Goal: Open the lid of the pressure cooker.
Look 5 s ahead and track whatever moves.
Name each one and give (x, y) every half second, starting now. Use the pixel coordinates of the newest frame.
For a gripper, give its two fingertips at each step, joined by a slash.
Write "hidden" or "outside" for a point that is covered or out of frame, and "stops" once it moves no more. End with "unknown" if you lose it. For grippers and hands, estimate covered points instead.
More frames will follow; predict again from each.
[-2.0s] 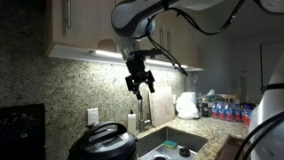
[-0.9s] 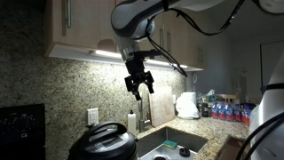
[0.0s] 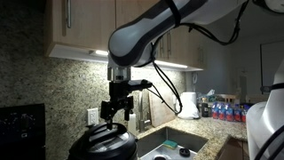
gripper: (127, 121)/(111, 129) (123, 115)/(107, 123) (121, 113)/(113, 124) (118, 111)/(117, 121) (103, 121)/(107, 131) (95, 126)/(102, 135) (105, 119)/(112, 125) (111, 121)/(118, 124) (105, 118)/(111, 122) (101, 126)/(107, 132) (101, 129)/(108, 136)

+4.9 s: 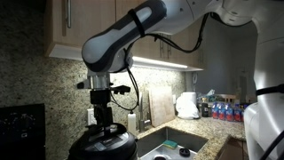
gripper: (101, 129)/(108, 136) (101, 129)/(108, 136) (101, 129)/(108, 136) (102, 130)/(106, 135) (104, 132)/(107, 135) (104, 132)/(107, 135) (104, 132)/(107, 135) (104, 132)/(110, 133) (103, 130)/(110, 131) (103, 129)/(111, 129) (101, 135)/(110, 135)

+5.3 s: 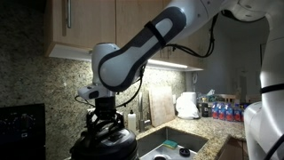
black pressure cooker lid: (104, 141) (106, 140) (109, 139) (111, 139) (113, 139) (111, 139) (111, 139) (110, 139) (108, 140) (106, 140) (101, 141)
pressure cooker pot: (105, 156) (107, 156) (110, 155) (112, 155) (113, 155) (113, 155) (113, 155) (111, 155) (110, 155) (107, 156) (101, 156)
gripper: (102, 135)/(111, 135) (104, 135)/(113, 134) (106, 133)/(115, 130) (108, 132)/(117, 129) (113, 128)/(121, 127) (112, 129)/(120, 128) (111, 129)/(119, 129) (109, 132)/(116, 133) (107, 132)/(113, 133) (102, 133)/(105, 135) (96, 133)/(97, 136)

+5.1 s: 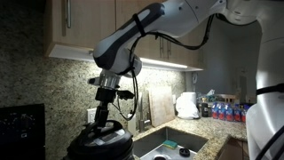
pressure cooker pot: (100, 156) (100, 156) (100, 156) (102, 156) (104, 155) (105, 155) stops
gripper: (96, 133)/(97, 136) (96, 134)/(99, 137) (96, 134)/(101, 136) (101, 132)/(109, 132) (102, 132)/(111, 131) (102, 132)/(111, 130) (101, 130)/(110, 128) (99, 129)/(108, 126) (98, 128)/(107, 127) (99, 128)/(108, 127) (99, 126)/(108, 126)

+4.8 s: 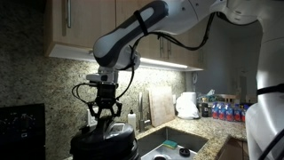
black pressure cooker lid: (103, 137) (102, 136) (100, 131) (97, 128) (93, 125) (90, 122) (70, 136) (47, 157) hidden hidden hidden
gripper: (99, 127)/(108, 126) (98, 125)/(107, 125) (91, 120)/(100, 121) (80, 111)/(88, 115) (72, 108)/(80, 113) (72, 108)/(79, 113) (66, 103)/(73, 109) (62, 99)/(68, 105) (61, 101)/(68, 107) (76, 116)/(83, 120) (97, 140)/(107, 143)

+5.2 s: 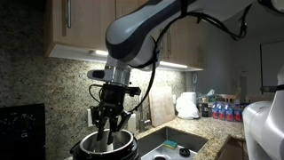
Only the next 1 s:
gripper: (100, 141)/(110, 144) (113, 127)/(122, 130) (116, 111)/(131, 114)

